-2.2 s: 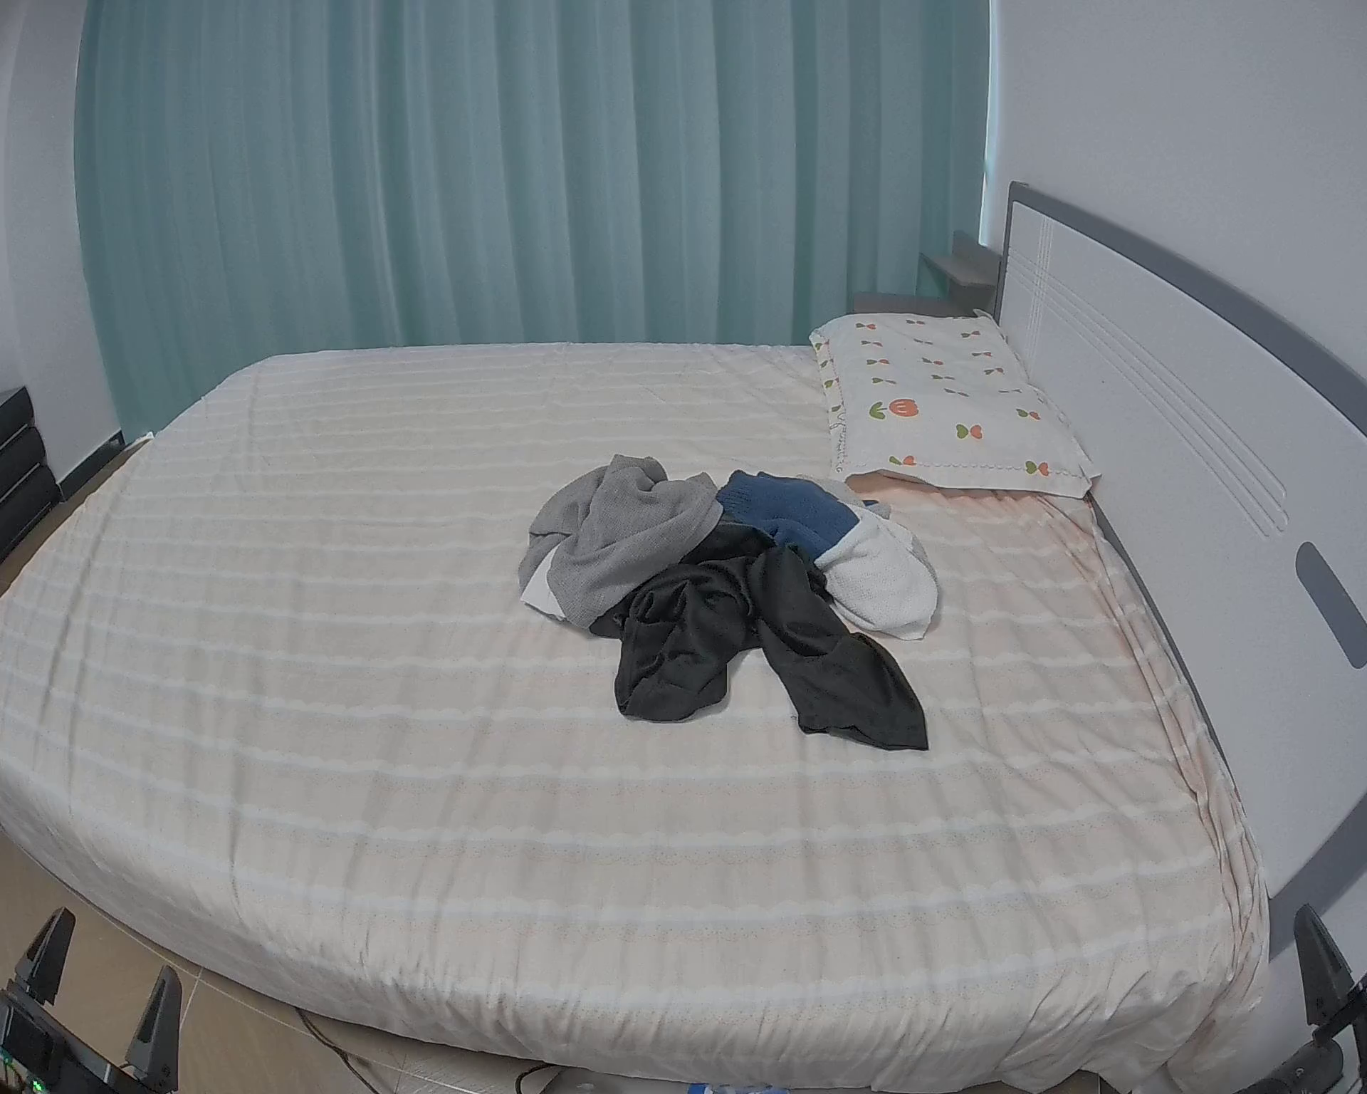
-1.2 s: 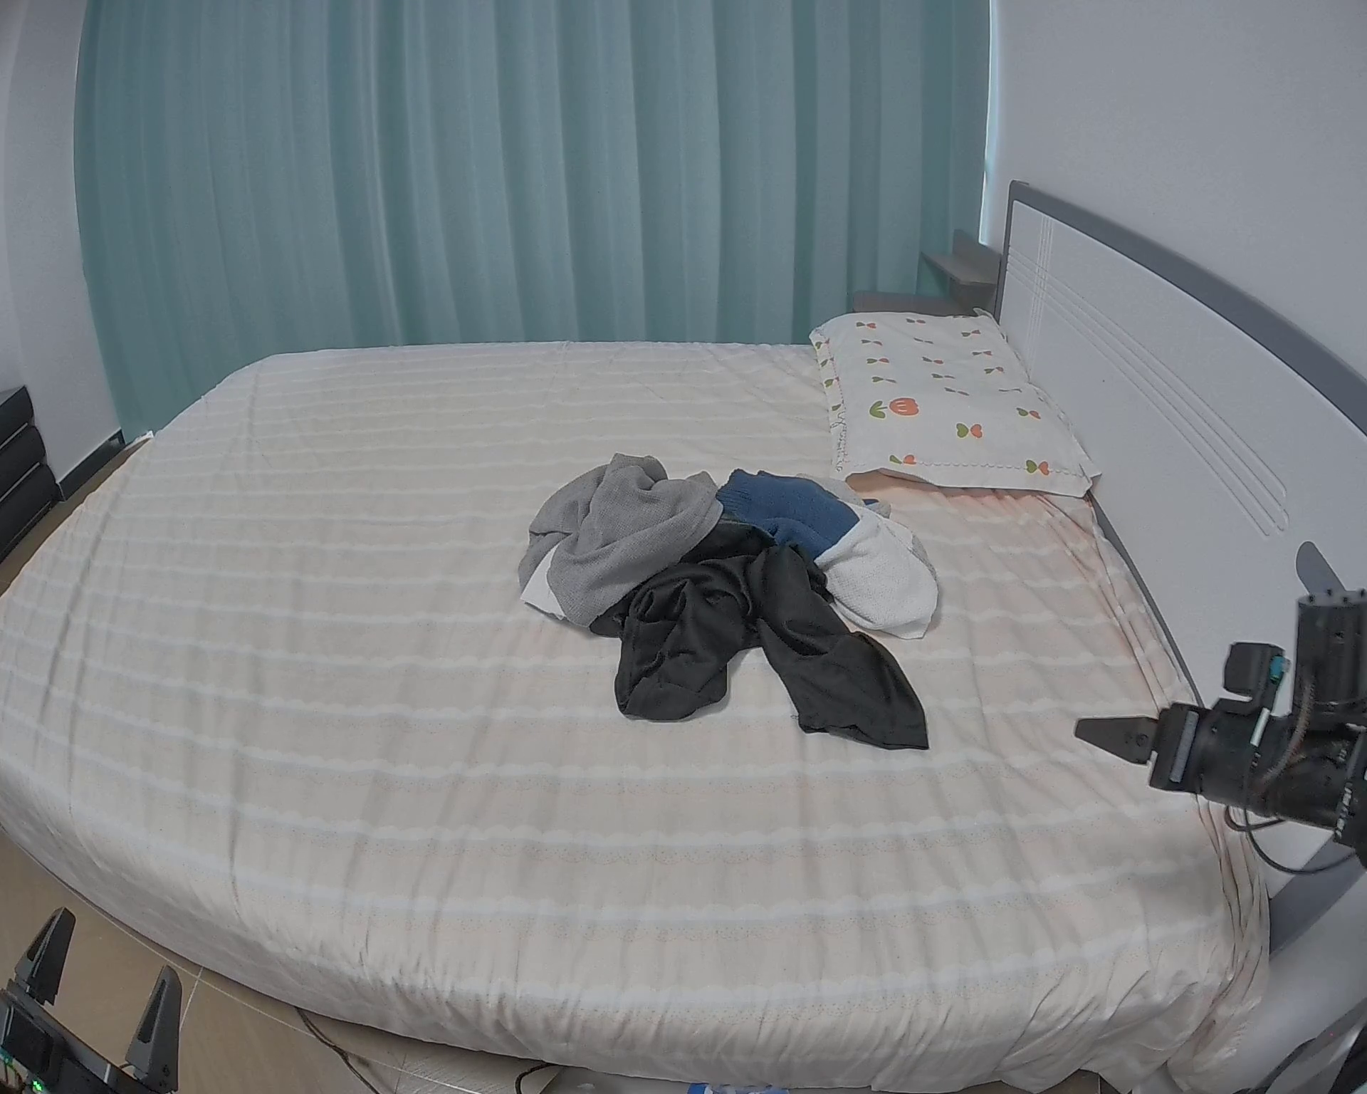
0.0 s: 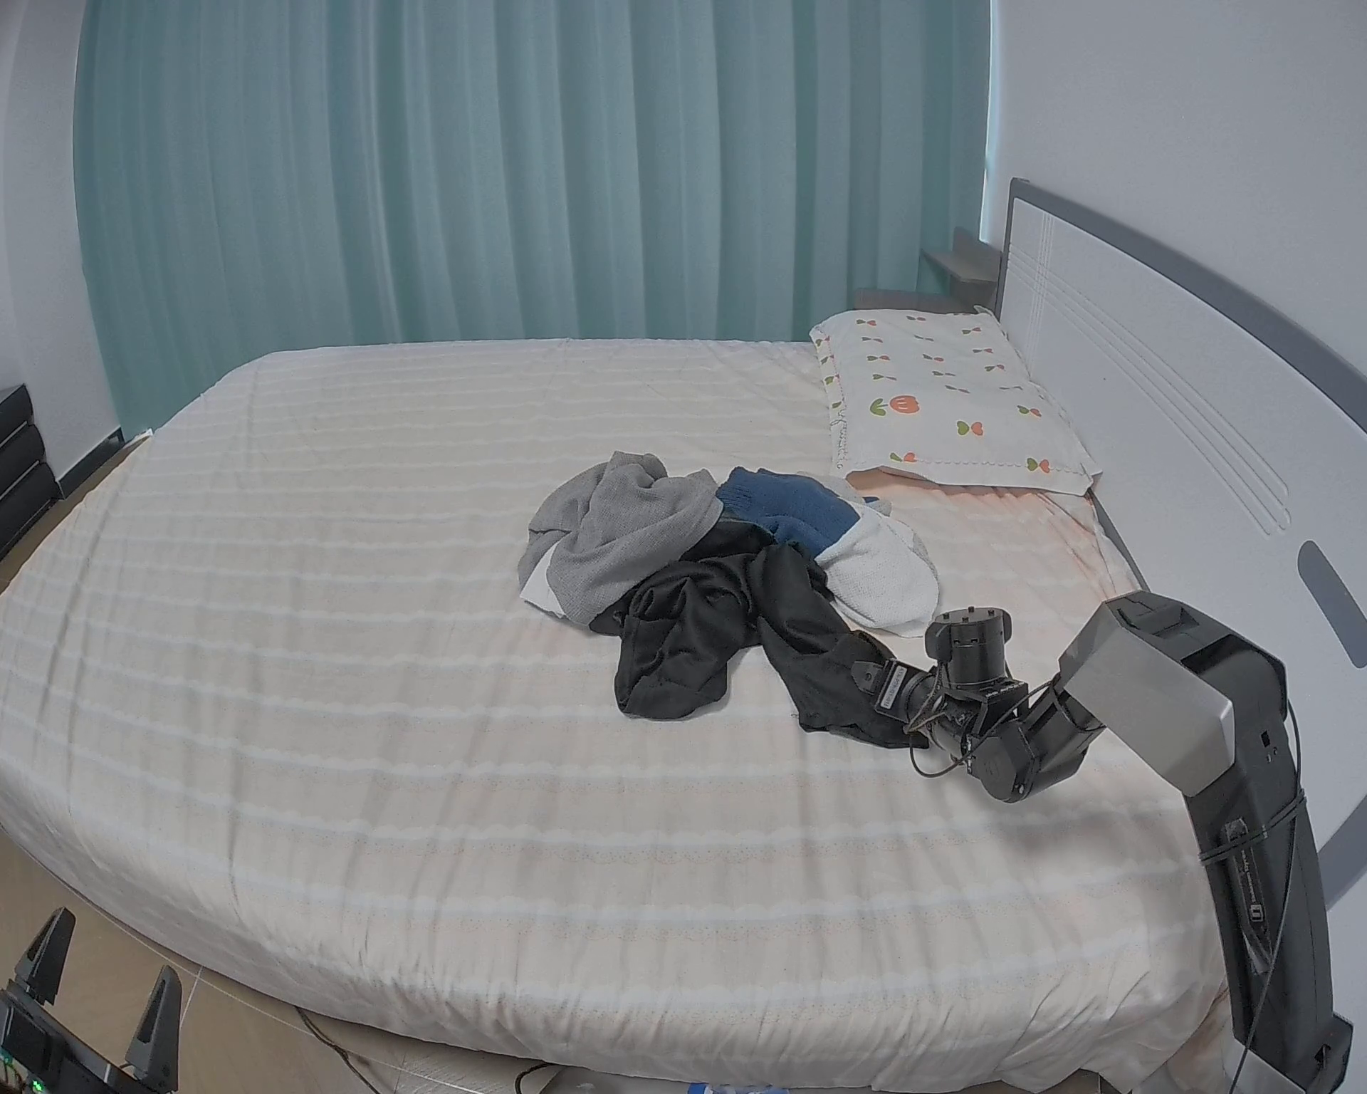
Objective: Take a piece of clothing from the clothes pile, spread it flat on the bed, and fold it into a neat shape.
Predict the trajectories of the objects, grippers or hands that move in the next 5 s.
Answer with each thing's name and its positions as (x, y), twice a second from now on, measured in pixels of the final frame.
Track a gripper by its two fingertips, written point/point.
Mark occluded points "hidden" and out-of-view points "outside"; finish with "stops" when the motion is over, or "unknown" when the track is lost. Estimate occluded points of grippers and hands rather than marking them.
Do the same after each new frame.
black T-shirt: (756, 637) (754, 638) (753, 638) (768, 646) (801, 662) (818, 676) (831, 684) (846, 686) (852, 675) (866, 658) (869, 644)
robot's left gripper: (73, 914)/(172, 971) (73, 914)/(172, 971) (73, 914)/(172, 971) (73, 914)/(172, 971) (47, 882)/(144, 953) (72, 739)/(168, 806) (332, 703)/(446, 774) (536, 688)/(652, 741) (628, 702)/(735, 739) (651, 714)/(752, 741) (651, 711)/(747, 729)
robot's right gripper: (860, 657)/(932, 684) (834, 673)/(906, 689) (870, 675)/(874, 676) (914, 674)/(917, 676) (985, 626)/(988, 628) (1000, 611)/(1003, 613) (1003, 563)/(1005, 565) (980, 526)/(983, 529) (989, 496)/(991, 499) (1004, 441)/(1007, 444) (998, 417)/(1000, 421)

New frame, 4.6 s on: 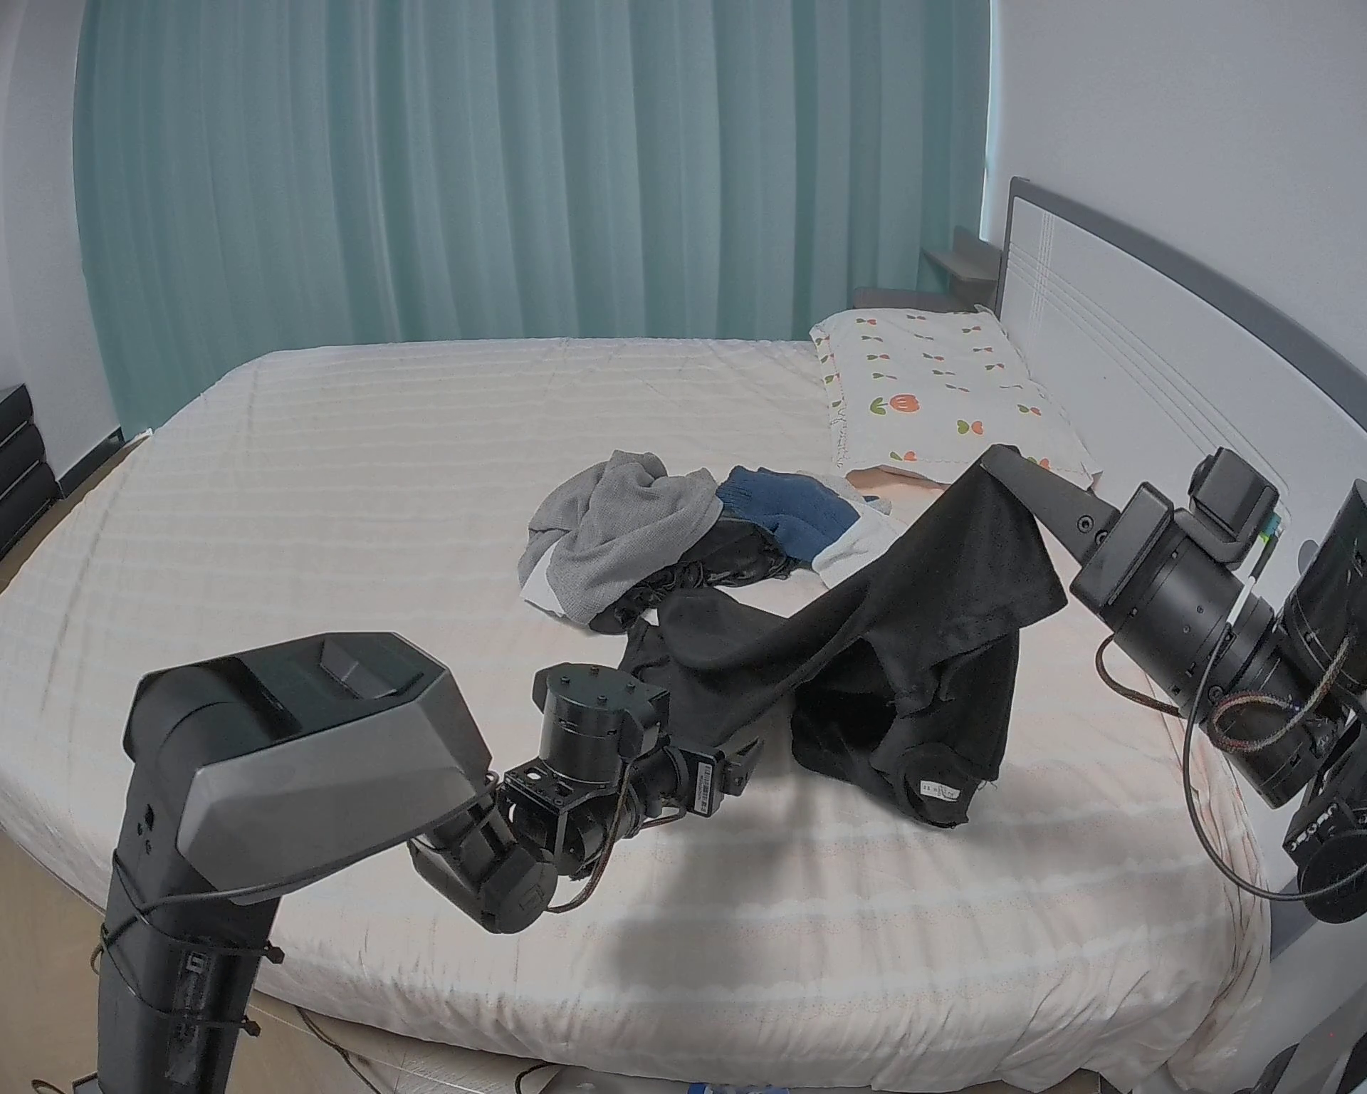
black T-shirt: (869, 654) (869, 641) (878, 656) (854, 684) (808, 721) (792, 747) (783, 769) (782, 772) (795, 759) (806, 755) (814, 754)
robot's left gripper: (653, 714)/(752, 739) (650, 704)/(746, 719) (674, 709)/(683, 709) (618, 592)/(626, 590) (529, 619)/(536, 615) (509, 726)/(517, 722) (527, 765)/(534, 762) (533, 759)/(540, 756) (517, 732)/(524, 728) stops
robot's right gripper: (1002, 439)/(1004, 443) (1001, 411)/(1004, 415) (1021, 433)/(1024, 437) (1034, 449)/(1037, 453) (1068, 519)/(1070, 522) (1058, 621)/(1061, 624) (1060, 648)/(1063, 651) (1062, 649)/(1065, 652) (1080, 602)/(1082, 606) (1078, 581)/(1080, 585) (1072, 582)/(1074, 586)

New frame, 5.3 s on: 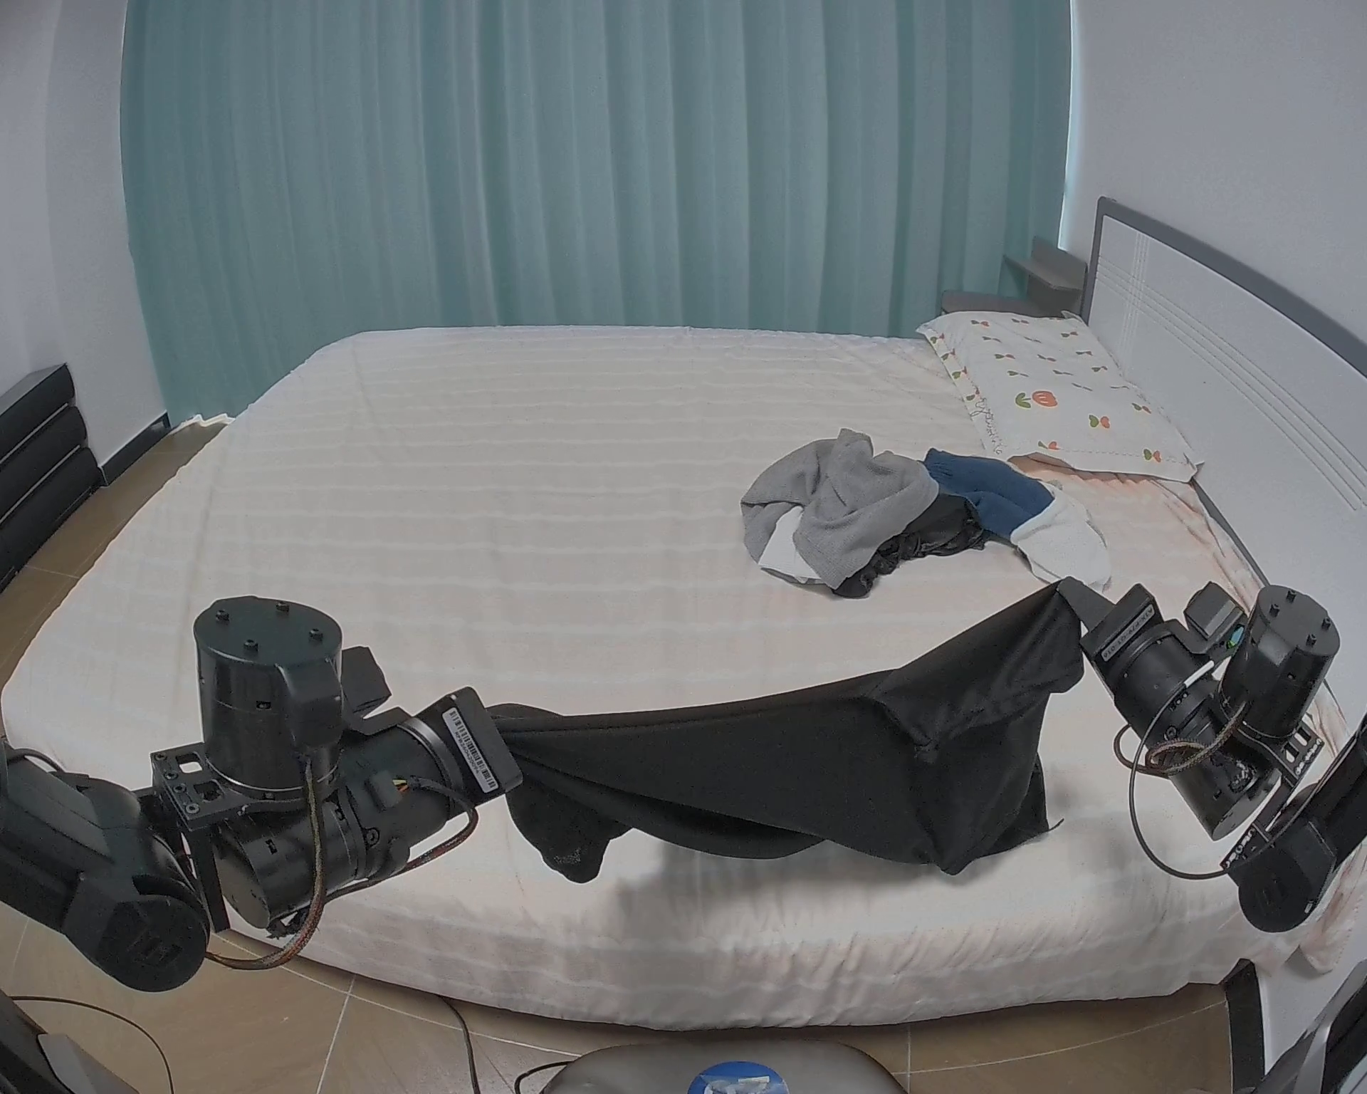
black T-shirt: (818, 754) (820, 752) (824, 741) (828, 759) (809, 712) (784, 647) (769, 643) (767, 675) (753, 748) (741, 803) (732, 838)
robot's left gripper: (516, 726)/(523, 723) (510, 717)/(517, 713) (506, 684)/(513, 680) (502, 698)/(509, 694) (482, 694)/(489, 689) (455, 572)/(462, 566) (472, 502)/(479, 496) (503, 502)/(509, 497) (537, 581)/(542, 577) (553, 655)/(581, 633) (484, 722)/(558, 671)
robot's right gripper: (1074, 571)/(1076, 575) (1080, 563)/(1082, 567) (1092, 551)/(1093, 555) (1100, 561)/(1102, 564) (1153, 506)/(1154, 509) (1212, 285)/(1214, 291) (1126, 267)/(1128, 272) (1057, 300)/(1060, 304) (981, 405)/(984, 408) (922, 521)/(971, 553) (961, 614)/(1025, 653)

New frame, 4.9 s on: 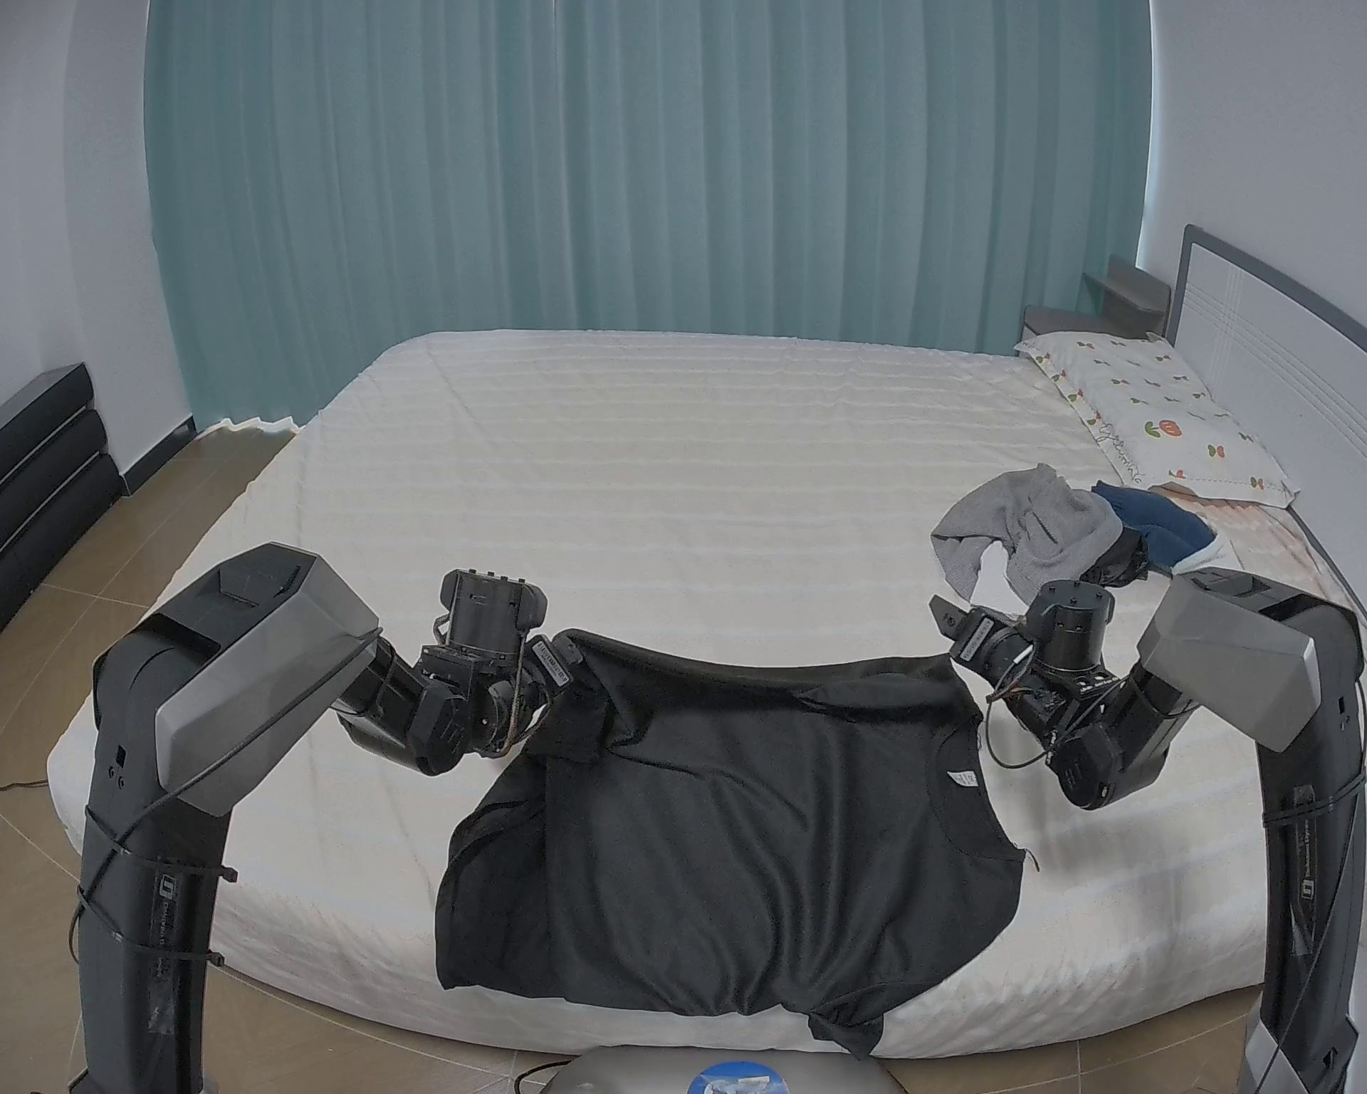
robot's left gripper: (495, 714)/(568, 662) (473, 737)/(545, 681) (438, 778)/(503, 714) (461, 767)/(529, 707) (538, 719)/(557, 703) (532, 597)/(536, 592) (504, 648)/(555, 583) (516, 682)/(580, 623) (570, 696)/(632, 632) (568, 707)/(627, 648) (535, 640)/(538, 636)
robot's right gripper: (948, 603)/(1013, 641) (990, 673)/(1046, 718) (1005, 753)/(1052, 802) (1003, 796)/(1049, 846) (1005, 799)/(1050, 850) (1006, 798)/(1052, 849) (1005, 801)/(1050, 852) (1001, 807)/(1047, 858) stops

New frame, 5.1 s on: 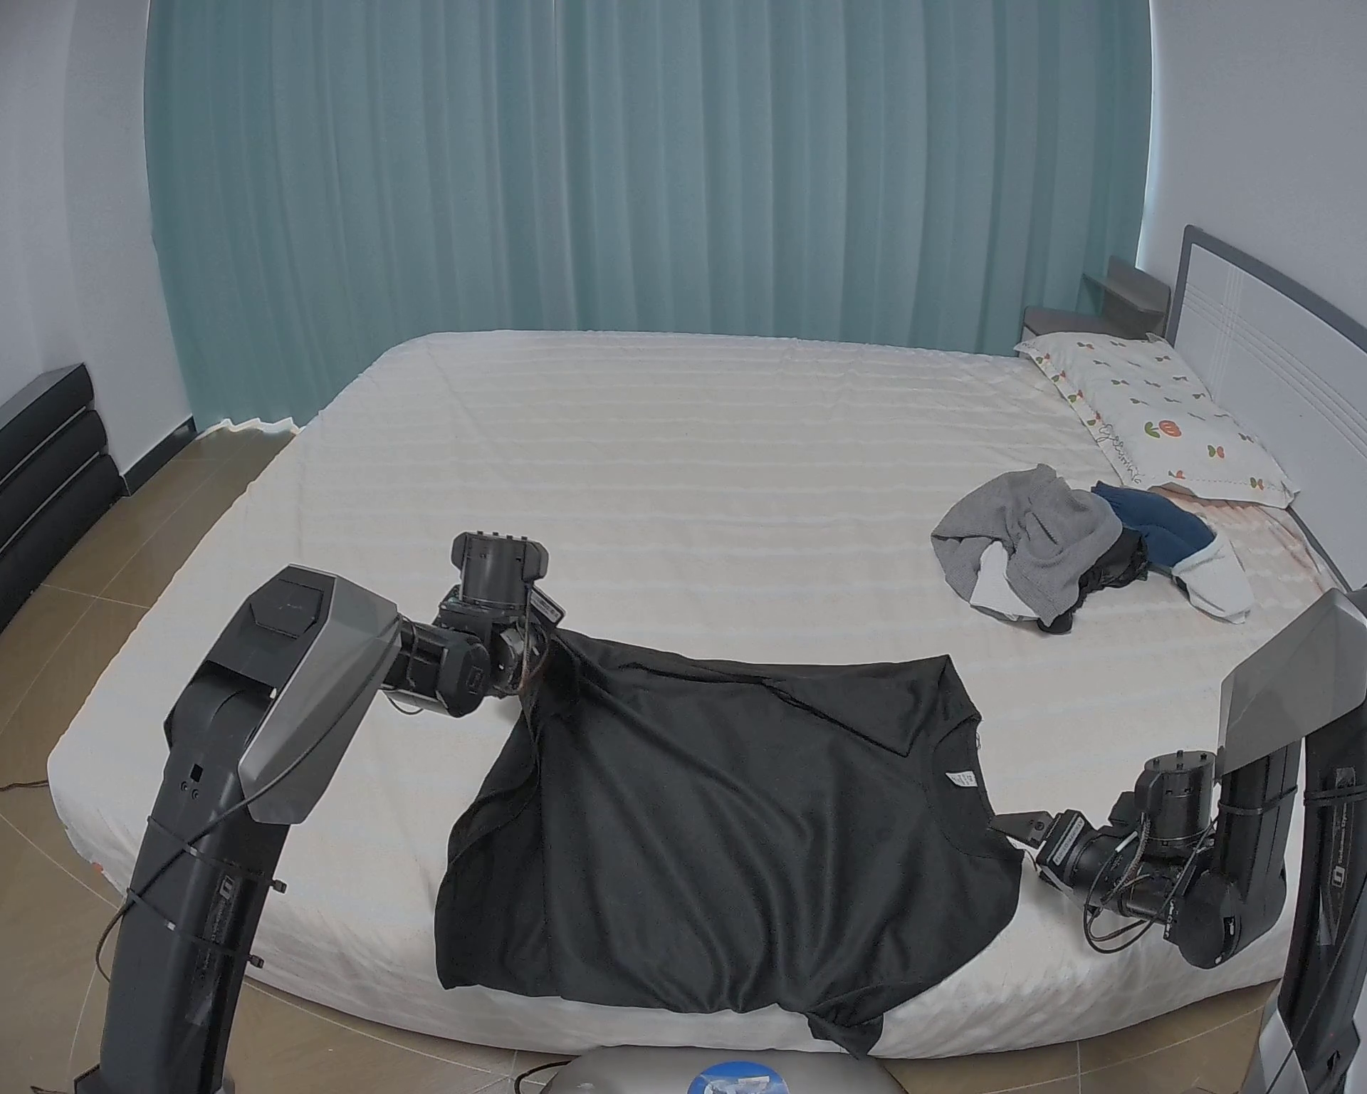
black T-shirt: (724, 831) (724, 831) (724, 831) (724, 831) (723, 831) (723, 830) (718, 826) (700, 813) stops
robot's left gripper: (517, 623)/(520, 620) (469, 617)/(471, 613) (510, 661)/(562, 595) (559, 684)/(619, 618) (563, 703)/(623, 639) (550, 670)/(553, 666) (496, 608)/(499, 604) (446, 560)/(449, 556) (432, 548)/(435, 545) (426, 618)/(459, 578) (403, 665)/(453, 602)

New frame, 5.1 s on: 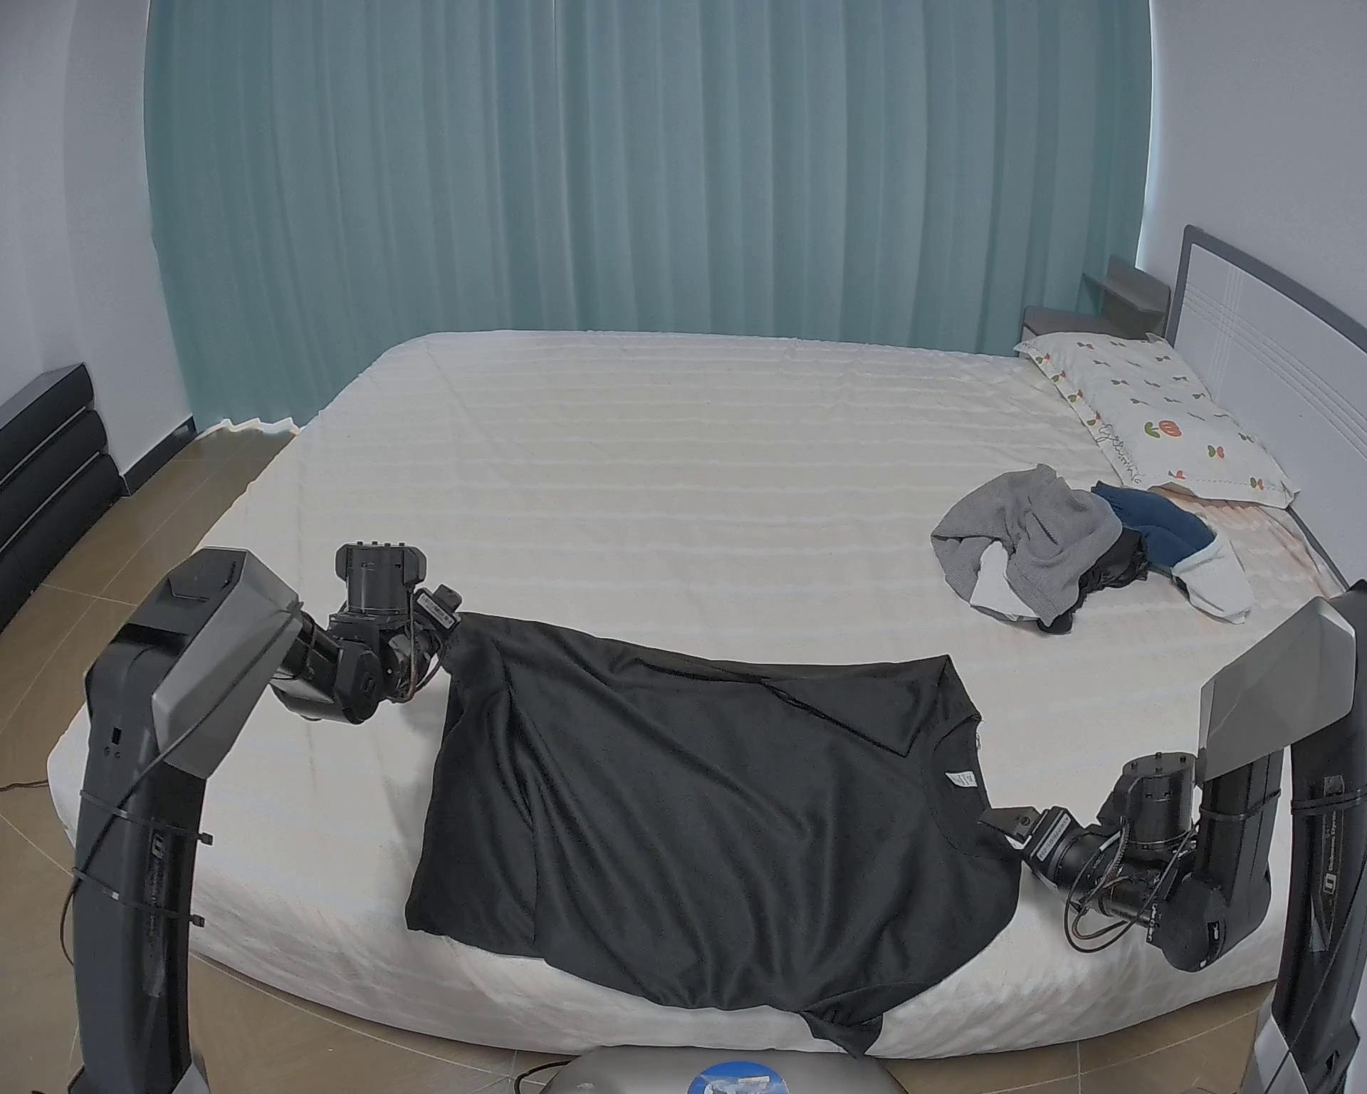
robot's left gripper: (401, 675)/(450, 609) (396, 747)/(435, 669) (404, 742)/(438, 659) (408, 746)/(442, 663) (408, 748)/(442, 666) (406, 751)/(440, 669) (405, 752)/(439, 670) (405, 755)/(439, 673) (406, 756)/(441, 674) (405, 766)/(441, 684) (405, 769)/(441, 687)
robot's right gripper: (991, 801)/(1039, 854) (942, 708)/(996, 758) (848, 658)/(910, 708) (847, 679)/(910, 727) (847, 700)/(913, 747) (849, 694)/(897, 725) (891, 602)/(894, 605) (931, 528)/(934, 531) (923, 562)/(972, 612) (939, 630)/(988, 681) (936, 661)/(972, 696)

